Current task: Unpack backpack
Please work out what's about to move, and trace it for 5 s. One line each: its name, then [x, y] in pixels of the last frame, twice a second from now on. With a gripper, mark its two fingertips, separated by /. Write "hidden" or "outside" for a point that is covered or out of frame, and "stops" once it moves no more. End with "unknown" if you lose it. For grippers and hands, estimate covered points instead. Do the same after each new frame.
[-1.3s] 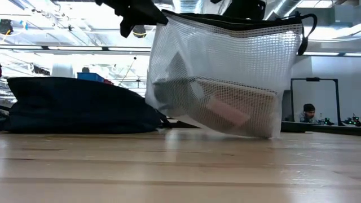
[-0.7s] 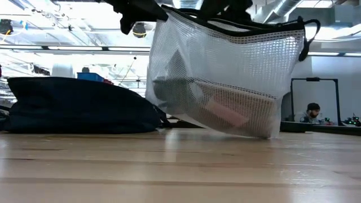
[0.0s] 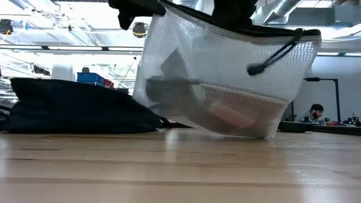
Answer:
white mesh zipper pouch: [224, 75] [229, 82] [233, 89] [230, 94] [219, 93] [219, 91] [221, 91] stops
black and silver calculator: [238, 111] [242, 112] [245, 114] [245, 116] [241, 118] stops
left gripper: [164, 15]/[165, 11] [154, 10]/[153, 7] [144, 5]/[141, 3] [144, 6]/[141, 4] [166, 11]/[164, 6] [182, 19]/[183, 7] [190, 29]/[196, 15] [189, 40]/[191, 34] [186, 51]/[186, 47] [188, 49]/[189, 46] [189, 48]/[191, 44]
right gripper: [213, 37]/[218, 38] [219, 45]/[223, 46] [225, 54]/[228, 53] [222, 58]/[225, 56] [208, 50]/[212, 49] [204, 45]/[208, 44] [204, 45]/[208, 44] [204, 47]/[208, 45] [202, 40]/[206, 39] [197, 28]/[201, 27] [197, 20]/[201, 19]

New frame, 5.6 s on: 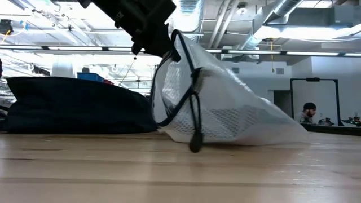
white mesh zipper pouch: [217, 101] [243, 99] [224, 106] [222, 104] [225, 98] [223, 92] [223, 94] [223, 96] [200, 96] [195, 98] [192, 94]
black and silver calculator: [234, 122] [248, 123] [236, 126] [235, 123] [241, 120] [248, 121] [248, 122] [248, 122] [240, 123] [226, 123] [223, 121]
left gripper: [178, 61]/[180, 58] [191, 43]/[193, 39] [179, 53]/[181, 49] [175, 59]/[178, 55] [179, 53]/[181, 49] [183, 41]/[186, 37] [184, 45]/[186, 41] [180, 50]/[183, 45] [170, 47]/[174, 43] [168, 55]/[171, 51] [178, 47]/[180, 43]
right gripper: outside outside [255, 108]/[252, 103] [283, 112]/[285, 109] [287, 82]/[294, 79] [263, 27]/[271, 24] [272, 39]/[276, 37] [203, 61]/[205, 55] [231, 69]/[235, 63] [264, 109]/[269, 107] [258, 113]/[271, 116]

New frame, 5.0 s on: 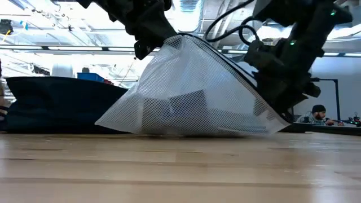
white mesh zipper pouch: [192, 94] [178, 103] [175, 107] [175, 100] [168, 100] [161, 101] [153, 101] [129, 101] [138, 105] stops
black and silver calculator: [223, 121] [200, 124] [189, 124] [189, 121] [182, 121] [176, 120] [169, 120] [160, 120] [158, 123] [158, 124] [165, 125]
dark fabric backpack: [81, 107] [81, 107] [81, 107] [81, 107] [77, 106] [74, 106] [71, 105] [64, 104] [64, 104] [64, 104] [67, 105]
left gripper: [178, 47]/[180, 43] [164, 65]/[168, 62] [176, 78]/[179, 73] [178, 60]/[182, 56] [177, 59]/[180, 55] [176, 58]/[179, 54] [175, 56]/[178, 52] [161, 66]/[165, 63] [154, 76]/[158, 73] [141, 80]/[146, 76] [138, 74]/[143, 71]
right gripper: [258, 113]/[271, 116] [235, 102]/[250, 112] [227, 100]/[243, 108] [217, 107]/[228, 114] [206, 110]/[216, 117] [195, 113]/[204, 120] [183, 116]/[192, 123] [194, 117]/[204, 123] [196, 82]/[199, 79] [222, 54]/[222, 50] [222, 59]/[227, 58]

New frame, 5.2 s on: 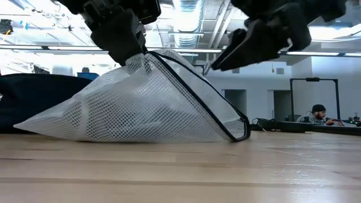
white mesh zipper pouch: [141, 103] [149, 97] [151, 96] [213, 104] [232, 104] [211, 104] [203, 103] [208, 102] [212, 101] stops
black and silver calculator: [169, 125] [183, 123] [182, 124] [235, 124] [249, 123] [232, 124] [223, 125] [225, 125] stops
left gripper: [140, 70]/[144, 67] [159, 51]/[162, 47] [171, 44]/[175, 39] [137, 66]/[141, 63] [145, 66]/[148, 57] [185, 49]/[185, 38] [197, 61]/[199, 54] [168, 91]/[172, 87] [158, 69]/[161, 67] [170, 58]/[174, 55] [183, 73]/[188, 67]
right gripper: [213, 69]/[222, 70] [185, 69]/[192, 73] [189, 70]/[193, 73] [225, 64]/[230, 66] [221, 69]/[225, 69] [204, 65]/[208, 64] [200, 59]/[204, 58] [196, 61]/[200, 59] [231, 54]/[234, 52] [269, 52]/[263, 42] [289, 59]/[269, 32]

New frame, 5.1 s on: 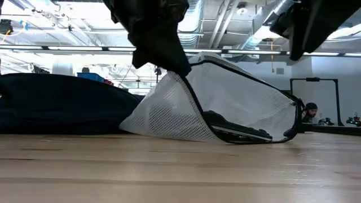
white mesh zipper pouch: [213, 103] [213, 104] [213, 104] [208, 105] [206, 105] [210, 106] [217, 107] [214, 107] [207, 108] [203, 108] [200, 107]
black and silver calculator: [227, 126] [227, 126] [227, 126] [221, 125] [217, 125] [220, 125] [225, 126] [225, 126] [221, 125] [223, 126] [226, 126]
left gripper: [186, 76]/[191, 69] [187, 72]/[192, 65] [188, 68]/[193, 61] [188, 68]/[193, 61] [188, 68]/[193, 61] [187, 70]/[192, 63] [185, 72]/[190, 66] [185, 74]/[190, 68] [181, 77]/[186, 72] [178, 79]/[183, 74] [176, 81]/[181, 76]
right gripper: [293, 60]/[271, 30] [264, 94]/[252, 74] [235, 127]/[232, 118] [227, 127]/[225, 118] [225, 127]/[223, 118] [237, 125]/[238, 119] [257, 123]/[264, 121] [241, 109]/[246, 107] [226, 109]/[229, 107] [219, 107]/[222, 105] [214, 103]/[217, 101]

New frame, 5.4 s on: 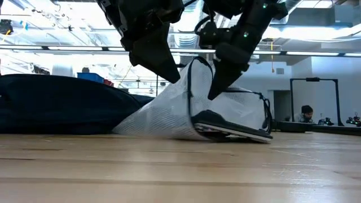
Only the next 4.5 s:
white mesh zipper pouch: [197, 106] [199, 110] [201, 110] [202, 107] [202, 107] [202, 107] [208, 108] [226, 112] [214, 105] [212, 104]
black and silver calculator: [228, 126] [235, 127] [244, 130] [255, 138] [255, 138] [259, 138] [285, 141] [327, 136] [319, 135] [310, 136]
left gripper: [175, 83]/[180, 78] [173, 84]/[179, 79] [172, 85]/[177, 80] [169, 83]/[174, 79] [164, 67]/[169, 62] [167, 41]/[171, 34] [163, 37]/[168, 29] [166, 47]/[171, 40] [166, 55]/[170, 48] [166, 55]/[170, 49]
right gripper: [209, 99]/[213, 98] [217, 111]/[221, 110] [234, 111]/[238, 109] [252, 97]/[255, 94] [227, 100]/[232, 99] [220, 98]/[224, 98] [253, 107]/[256, 105] [289, 56]/[282, 52] [216, 69]/[214, 63] [232, 79]/[236, 77]

